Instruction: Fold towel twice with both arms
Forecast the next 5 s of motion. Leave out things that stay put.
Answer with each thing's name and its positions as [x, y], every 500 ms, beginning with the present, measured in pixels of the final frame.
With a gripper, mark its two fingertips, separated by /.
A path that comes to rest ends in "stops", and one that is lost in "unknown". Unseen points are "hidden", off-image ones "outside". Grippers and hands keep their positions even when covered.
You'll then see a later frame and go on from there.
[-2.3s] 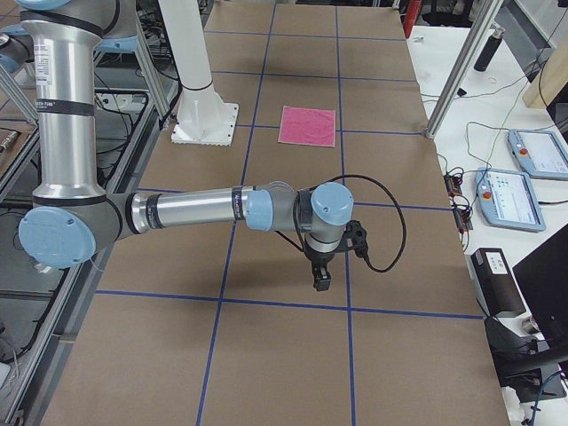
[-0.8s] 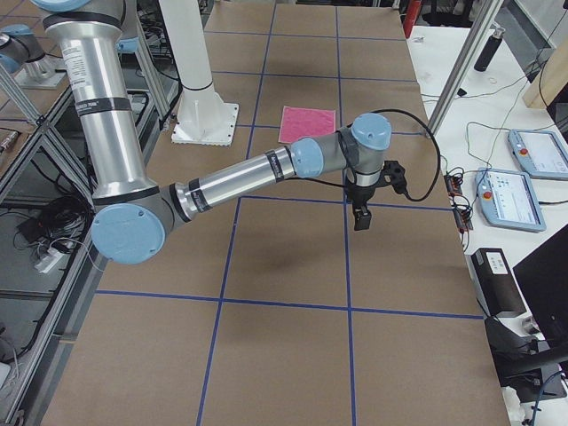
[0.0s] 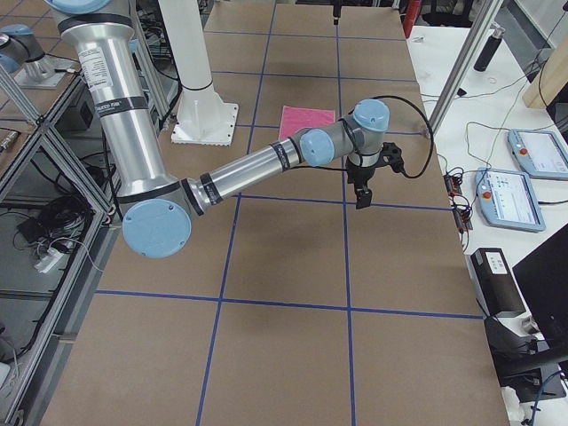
robot's left gripper: [336, 16]/[334, 23] [323, 42]/[324, 48] [305, 71]/[309, 76] [290, 87]/[294, 93] [285, 98]/[288, 105] [285, 102]/[288, 109] [285, 102]/[288, 109] [285, 103]/[288, 109] stops
robot's right gripper: [351, 183]/[359, 207] [346, 171]/[352, 194] [341, 155]/[345, 178] [337, 149]/[339, 172] [333, 147]/[336, 170] stops

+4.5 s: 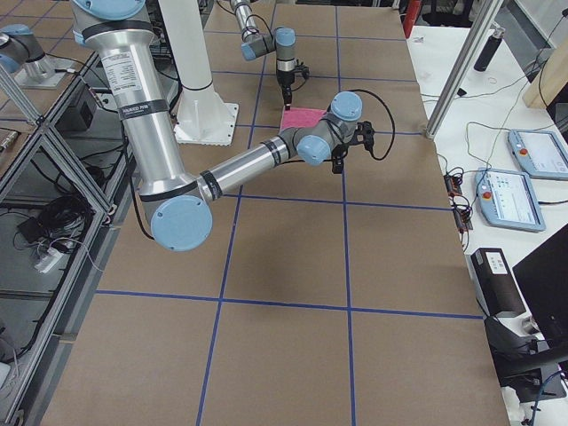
robot's left gripper: [285, 105]/[287, 109] [286, 107]/[286, 108] [287, 107]/[287, 107] [292, 105]/[292, 105] [297, 103]/[297, 103] [302, 101]/[302, 101] [307, 102]/[307, 102] stops
robot's right gripper: [332, 146]/[335, 169] [332, 146]/[334, 169] [327, 144]/[329, 167] [320, 130]/[318, 151] [314, 121]/[310, 141] [309, 118]/[305, 137] [305, 117]/[300, 135] [296, 117]/[287, 134] [291, 117]/[278, 130] stops

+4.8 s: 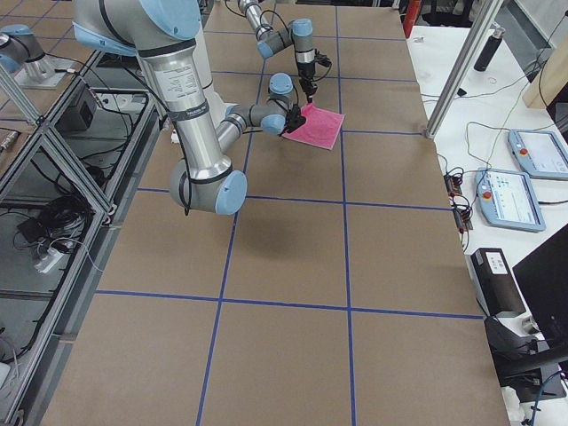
robot's left gripper: [309, 101]/[309, 101] [309, 101]/[309, 101] [309, 101]/[309, 101] [309, 101]/[309, 101] [309, 101]/[309, 101] [309, 101]/[309, 101] [310, 101]/[310, 101] [316, 99]/[316, 99] [326, 101]/[326, 101] [329, 103]/[329, 103] [332, 104]/[332, 104]
robot's right gripper: [293, 121]/[277, 131] [288, 120]/[272, 131] [286, 122]/[271, 133] [285, 126]/[275, 133] [281, 130]/[280, 130] [282, 127]/[282, 127] [290, 126]/[290, 126] [301, 129]/[301, 129] [315, 131]/[315, 131] [325, 133]/[324, 133] [328, 136]/[327, 136]

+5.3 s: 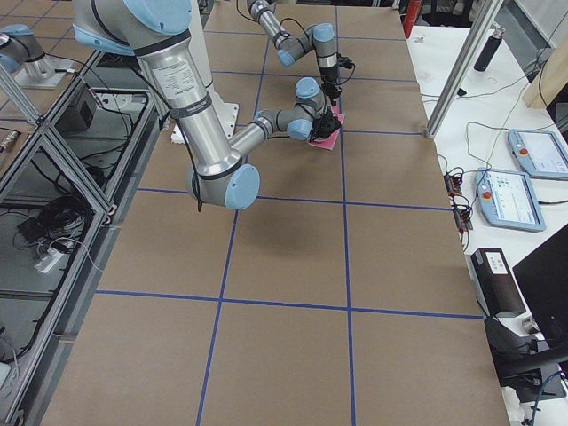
robot's left gripper: [333, 104]/[333, 104] [333, 105]/[333, 105] [333, 105]/[336, 106] [330, 100]/[341, 104] [339, 88]/[351, 91] [347, 71]/[359, 73] stops
robot's right gripper: [328, 134]/[328, 134] [329, 133]/[328, 134] [333, 132]/[328, 135] [341, 126]/[325, 138] [335, 121]/[319, 134] [324, 127]/[307, 138] [314, 129]/[299, 141] [316, 129]/[303, 141] [318, 131]/[305, 142] [316, 133]/[308, 141] [313, 136]/[312, 136]

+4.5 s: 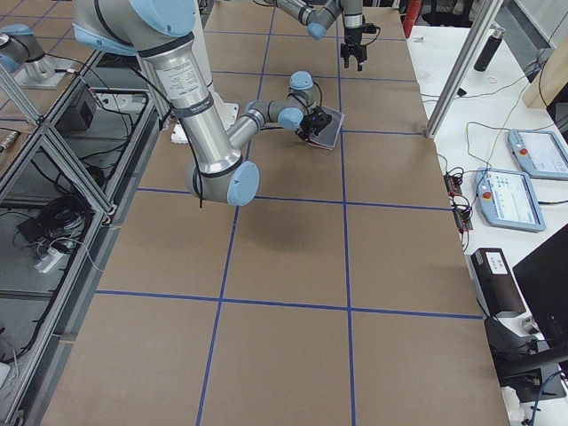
pink and grey towel: [326, 127] [325, 127] [324, 126] [316, 124] [300, 119] [297, 118] stops
robot's left gripper: [346, 67]/[358, 70] [346, 67]/[358, 70] [346, 67]/[358, 70] [345, 66]/[357, 69] [343, 65]/[355, 68] [343, 65]/[355, 68] [342, 66]/[354, 69] [327, 82]/[339, 85] [302, 101]/[313, 105] [292, 107]/[303, 112] [292, 108]/[302, 113]
robot's right gripper: [316, 133]/[308, 141] [313, 136]/[312, 136] [311, 132]/[311, 132] [298, 120]/[298, 120] [278, 107]/[278, 107] [275, 96]/[274, 99] [289, 87]/[280, 99] [317, 99]/[308, 118] [333, 117]/[326, 137] [336, 121]/[330, 141] [337, 122]/[330, 141]

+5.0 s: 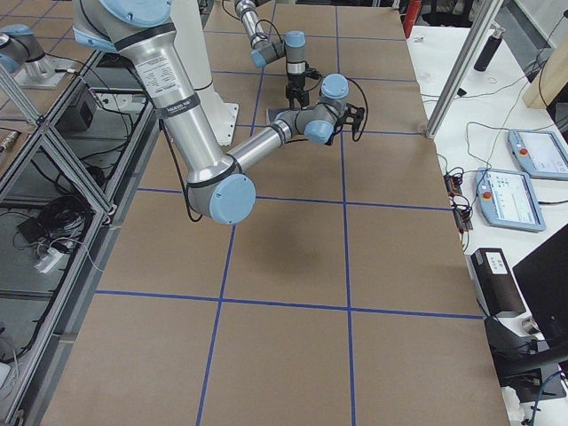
robot's left gripper: [292, 108]/[302, 113] [291, 108]/[301, 113] [291, 107]/[301, 113] [287, 103]/[297, 108] [269, 102]/[278, 108] [261, 104]/[269, 111] [261, 105]/[269, 113] [262, 107]/[269, 113] [263, 109]/[268, 113] stops

